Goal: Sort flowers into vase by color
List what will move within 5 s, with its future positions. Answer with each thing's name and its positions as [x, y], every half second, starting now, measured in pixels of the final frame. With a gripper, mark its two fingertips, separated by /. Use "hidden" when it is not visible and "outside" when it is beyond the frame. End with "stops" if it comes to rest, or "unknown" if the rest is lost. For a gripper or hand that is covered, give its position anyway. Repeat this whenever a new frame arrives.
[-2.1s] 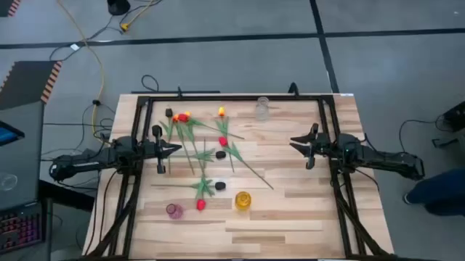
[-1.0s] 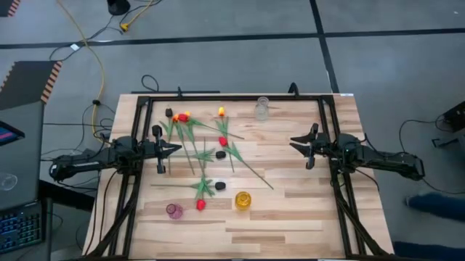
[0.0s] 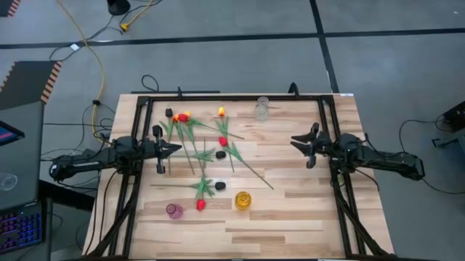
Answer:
robot's right gripper: [291, 142]/[291, 137] [291, 136]/[293, 128] [264, 124]/[268, 114] [229, 118]/[233, 109] [209, 123]/[212, 114] [203, 128]/[206, 119] [208, 130]/[211, 121] [213, 132]/[215, 123] [229, 137]/[231, 128] [237, 136]/[239, 128] [236, 138]/[237, 129]

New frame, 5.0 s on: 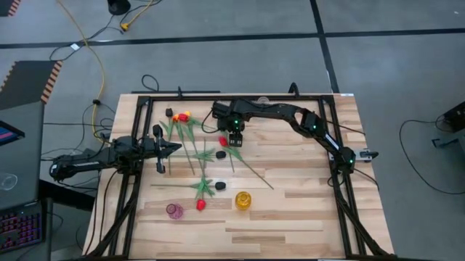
red tulip: [205, 126] [205, 126] [205, 127] [204, 130] [203, 127] [203, 116] [206, 106] [199, 110] [193, 120] [193, 119] [194, 111]
robot's left gripper: [182, 146]/[182, 146] [182, 146]/[182, 146] [182, 146]/[182, 146] [182, 146]/[182, 146] [180, 140]/[180, 140] [178, 134]/[179, 138] [179, 133]/[180, 138] [187, 129]/[189, 133] [205, 122]/[207, 127] [209, 121]/[210, 126] [207, 118]/[209, 123]
robot's right gripper: [236, 139]/[237, 130] [237, 140]/[237, 133] [237, 137]/[237, 135] [239, 136]/[239, 136] [238, 130]/[238, 130] [242, 120]/[242, 120] [244, 125]/[244, 125] [226, 129]/[226, 129] [222, 134]/[222, 134] [220, 133]/[220, 133] [218, 128]/[218, 128]

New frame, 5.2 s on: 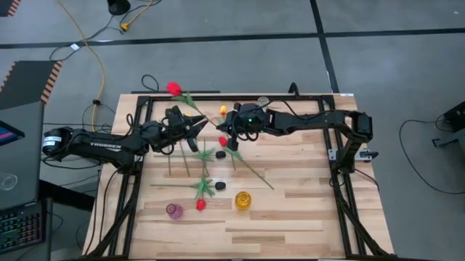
red tulip: [195, 107] [194, 107] [194, 107] [193, 108] [192, 111] [194, 113] [197, 117] stops
robot's left gripper: [206, 117]/[208, 120] [207, 118]/[207, 119] [206, 117]/[208, 120] [206, 117]/[209, 121] [207, 118]/[208, 119] [208, 119]/[208, 119] [208, 124]/[208, 124] [209, 127]/[209, 127] stops
robot's right gripper: [217, 127]/[217, 127] [217, 127]/[217, 127] [217, 127]/[217, 127] [216, 128]/[216, 128] [216, 129]/[216, 129] [215, 132]/[216, 127] [216, 131]/[218, 122] [207, 126]/[209, 116] [204, 128]/[205, 118] [202, 126]/[203, 116] [202, 123]/[203, 119]

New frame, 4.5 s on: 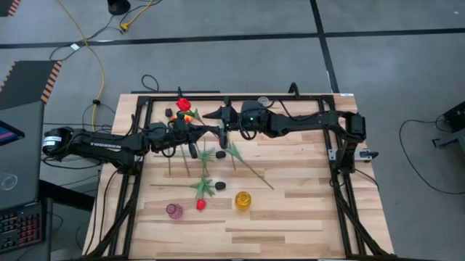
red tulip: [198, 118] [198, 118] [198, 118] [202, 114] [221, 97] [244, 87] [268, 77] [264, 81] [262, 85] stops
robot's right gripper: [202, 126]/[203, 116] [202, 123]/[203, 119] [203, 123]/[203, 122] [205, 119]/[205, 119] [230, 100]/[230, 100] [265, 88]/[265, 88] [266, 82]/[266, 82] [261, 88]/[262, 87] [261, 88]/[262, 87] [264, 94]/[270, 88] [270, 103]/[276, 95]

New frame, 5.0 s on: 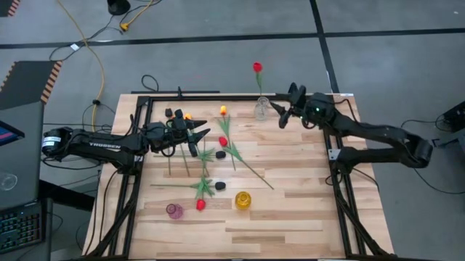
red tulip: [242, 160] [242, 160] [242, 160] [242, 160] [242, 160] [243, 159] [243, 158] [243, 154] [245, 140] [259, 115] [265, 95]
robot's right gripper: [270, 103]/[276, 95] [258, 137]/[261, 127] [247, 157]/[250, 149] [243, 164]/[246, 156] [244, 165]/[247, 158] [248, 168]/[249, 163] [249, 167]/[249, 165] [249, 162]/[249, 162] [251, 145]/[251, 145] [259, 123]/[259, 123] [267, 97]/[267, 97]

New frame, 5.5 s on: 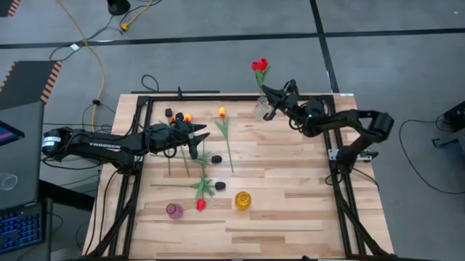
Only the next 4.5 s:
red tulip: [262, 81] [259, 83] [258, 83] [257, 83] [256, 90] stops
robot's left gripper: [207, 126]/[210, 133] [207, 126]/[210, 133] [207, 126]/[210, 133] [207, 126]/[210, 133] [207, 126]/[210, 133] [207, 126]/[210, 133] [207, 126]/[210, 133] [203, 132]/[206, 139] [203, 151]/[203, 158] [205, 169]/[202, 176]
robot's right gripper: [262, 86]/[262, 86] [259, 86]/[259, 86] [258, 87]/[258, 87] [257, 88]/[258, 86] [258, 87]/[260, 84] [255, 91]/[259, 86] [258, 95]/[263, 88] [262, 105]/[266, 97] [257, 120]/[260, 111] [254, 130]/[256, 121]

